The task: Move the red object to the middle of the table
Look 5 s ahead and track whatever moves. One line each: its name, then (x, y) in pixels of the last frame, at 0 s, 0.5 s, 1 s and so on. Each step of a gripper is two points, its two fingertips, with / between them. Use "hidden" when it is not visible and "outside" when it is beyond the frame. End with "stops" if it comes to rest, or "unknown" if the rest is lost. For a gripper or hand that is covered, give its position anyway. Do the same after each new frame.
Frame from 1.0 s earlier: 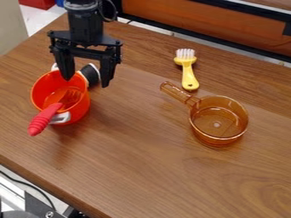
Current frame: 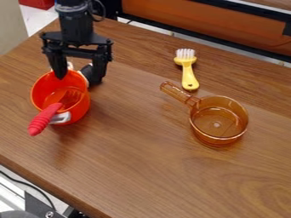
red-orange pot with white handles: (60, 97) (60, 97) (60, 97) (63, 94) (66, 92) (72, 93) (80, 98) (88, 102) (102, 108) (123, 120) (134, 133)
fork with red ribbed handle: (53, 112) (53, 112) (53, 112) (51, 105) (50, 98) (53, 97) (60, 100) (67, 103) (80, 110) (101, 124) (111, 139)
black robot gripper: (60, 79)/(96, 85) (67, 84)/(103, 87) (74, 96)/(110, 97) (81, 98)/(105, 100) (87, 100)/(100, 102) (95, 104)/(103, 107) (104, 110)/(112, 113) (113, 116)/(121, 120) (127, 125)/(135, 128) (148, 138)/(156, 142) (157, 152)/(166, 157)

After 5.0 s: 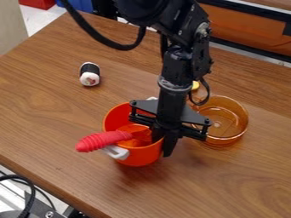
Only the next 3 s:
red-orange pot with white handles: (134, 133) (138, 139) (137, 141) (132, 144) (126, 143) stops
fork with red ribbed handle: (111, 139) (115, 144) (116, 149) (116, 160) (121, 162) stops
black robot gripper: (157, 152)/(166, 157) (159, 159)/(167, 164) (154, 159)/(169, 166) (142, 158)/(174, 171) (135, 147)/(173, 161) (136, 133)/(175, 144) (130, 110)/(171, 119)

